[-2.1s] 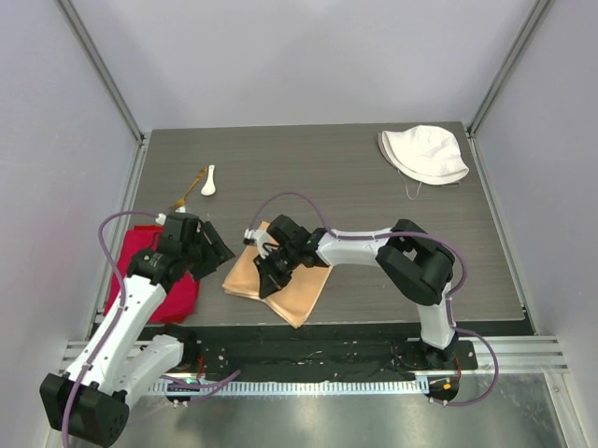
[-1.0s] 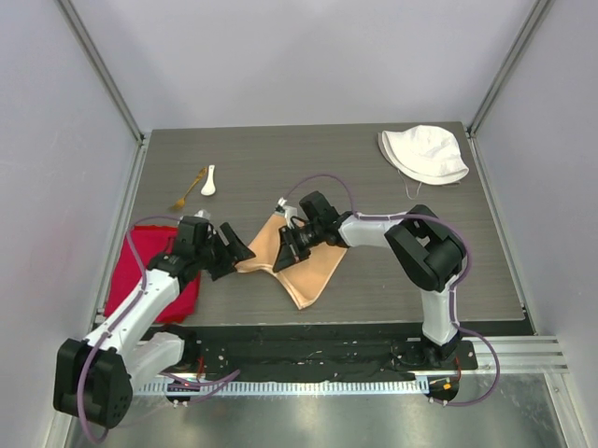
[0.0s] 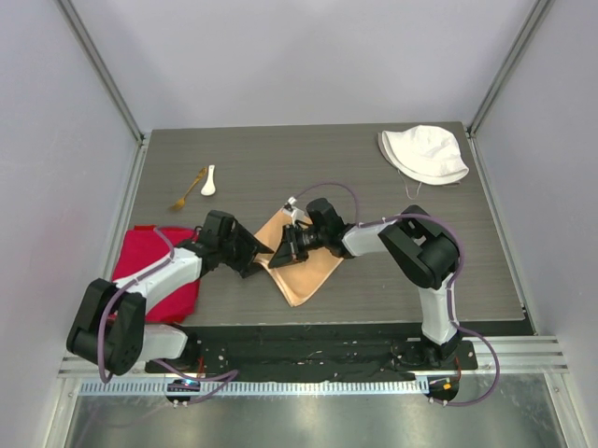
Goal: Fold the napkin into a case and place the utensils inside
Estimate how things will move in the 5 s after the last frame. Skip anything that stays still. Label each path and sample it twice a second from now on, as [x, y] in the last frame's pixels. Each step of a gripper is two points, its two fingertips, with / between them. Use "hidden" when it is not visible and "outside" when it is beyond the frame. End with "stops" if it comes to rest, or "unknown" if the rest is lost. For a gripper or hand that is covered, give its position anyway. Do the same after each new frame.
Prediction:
peach satin napkin: [296, 256] [293, 257] [291, 255] [294, 254] [304, 251] [307, 249] [307, 247] [312, 246] [313, 246] [317, 242] [318, 242]
robot's left gripper: [262, 266]/[271, 251] [263, 261]/[263, 261] [258, 260]/[258, 260] [266, 249]/[266, 249] [279, 244]/[279, 244] [289, 241]/[289, 241] [293, 244]/[293, 244] [297, 240]/[297, 240] [298, 240]/[298, 240] [302, 237]/[302, 237] [302, 237]/[302, 237]
robot's right gripper: [270, 267]/[270, 267] [270, 267]/[274, 267] [279, 247]/[280, 247] [277, 259]/[277, 259] [286, 254]/[286, 254] [294, 256]/[294, 256] [306, 253]/[307, 253] [290, 252]/[291, 252] [294, 258]/[294, 258] [318, 258]/[319, 258] [315, 238]/[316, 238]

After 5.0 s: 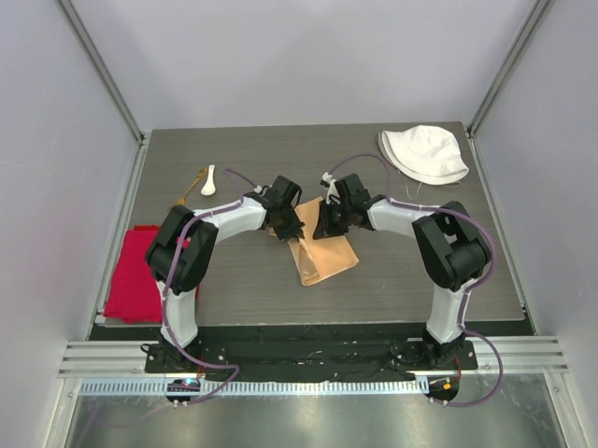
robot's left gripper: [302, 237]/[302, 237] [306, 227]/[306, 227] [308, 231]/[308, 231] [308, 232]/[309, 231] [290, 223]/[315, 217] [274, 208]/[285, 208] [269, 225]/[289, 215] [282, 214]/[292, 206] [291, 201]/[292, 201] [294, 200]/[294, 200] [313, 203]/[313, 203]
robot's right gripper: [314, 237]/[315, 237] [310, 239]/[310, 239] [317, 238]/[318, 238] [311, 256]/[311, 256] [308, 252]/[309, 252] [308, 252]/[308, 252] [308, 252]/[308, 252] [308, 252]/[308, 252] [311, 246]/[313, 246] [312, 207]/[313, 207] [309, 213]/[309, 213]

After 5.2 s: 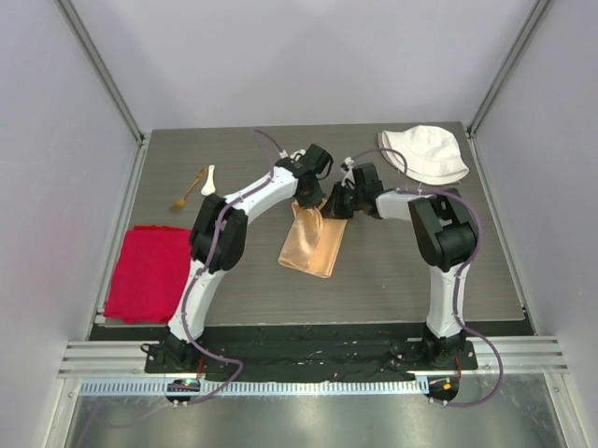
peach satin napkin: [315, 238] [317, 238] [322, 240] [326, 243] [327, 244] [327, 245] [321, 246] stops
robot's left gripper: [315, 206]/[316, 206] [325, 210]/[328, 208] [329, 214]/[343, 208] [339, 217]/[352, 213] [341, 222]/[355, 219] [335, 206]/[341, 205] [302, 251]/[305, 251] [309, 264]/[313, 264] [303, 257]/[318, 255] [278, 215]/[288, 212] [280, 222]/[290, 220]
robot's right gripper: [318, 215]/[318, 215] [332, 216]/[332, 216] [351, 210]/[353, 210] [338, 198]/[346, 201] [341, 215]/[346, 217] [343, 221]/[344, 221] [317, 212]/[318, 212] [314, 200]/[320, 200] [316, 219]/[316, 219] [309, 232]/[309, 232] [314, 223]/[314, 223]

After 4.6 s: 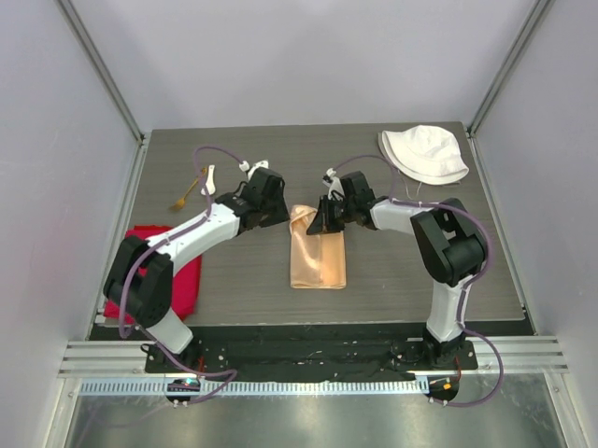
robot's left gripper: [278, 218]/[288, 215] [280, 221]/[290, 219] [299, 209]/[305, 209] [306, 205]/[312, 207] [310, 206]/[315, 208] [316, 205]/[316, 205] [319, 209]/[324, 210] [307, 199]/[312, 199] [297, 204]/[298, 204] [316, 214]/[317, 214] [315, 213]/[315, 213]
robot's right gripper: [309, 232]/[309, 232] [316, 221]/[316, 221] [318, 216]/[319, 216] [334, 210]/[334, 211] [334, 220]/[334, 220] [333, 220]/[333, 220] [332, 219]/[332, 219] [333, 219]/[333, 219] [330, 212]/[330, 212] [331, 213]/[331, 213] [335, 217]/[335, 217]

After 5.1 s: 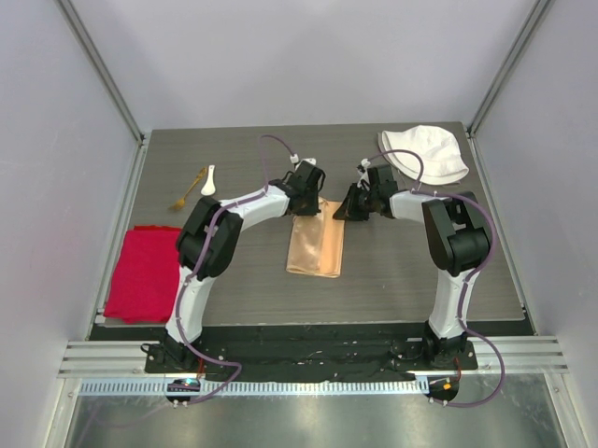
robot's left gripper: [313, 211]/[313, 211] [309, 210]/[309, 210] [325, 215]/[328, 215] [320, 192]/[329, 193] [321, 204]/[333, 207] [318, 202]/[328, 205] [314, 202]/[322, 205] [310, 202]/[326, 208] [328, 224]/[331, 224] [329, 250]/[329, 250] [321, 254]/[321, 254]

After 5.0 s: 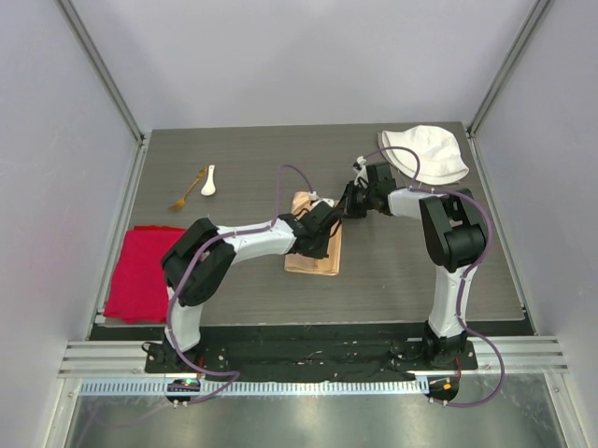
robot's left gripper: [320, 254]/[320, 254] [314, 254]/[314, 254] [310, 250]/[316, 252] [296, 246]/[296, 246] [289, 258]/[289, 258] [285, 256]/[285, 256] [274, 257]/[274, 257] [276, 257]/[279, 256] [283, 249]/[287, 249] [303, 252]/[311, 254] [297, 256]/[304, 258]
robot's right gripper: [333, 215]/[333, 215] [332, 215]/[332, 215] [332, 215]/[332, 215] [328, 215]/[329, 216] [284, 220]/[285, 220] [277, 239]/[277, 239] [278, 237]/[278, 237] [278, 234]/[279, 234] [291, 214]/[294, 215] [320, 243]/[320, 243] [311, 251]/[311, 251]

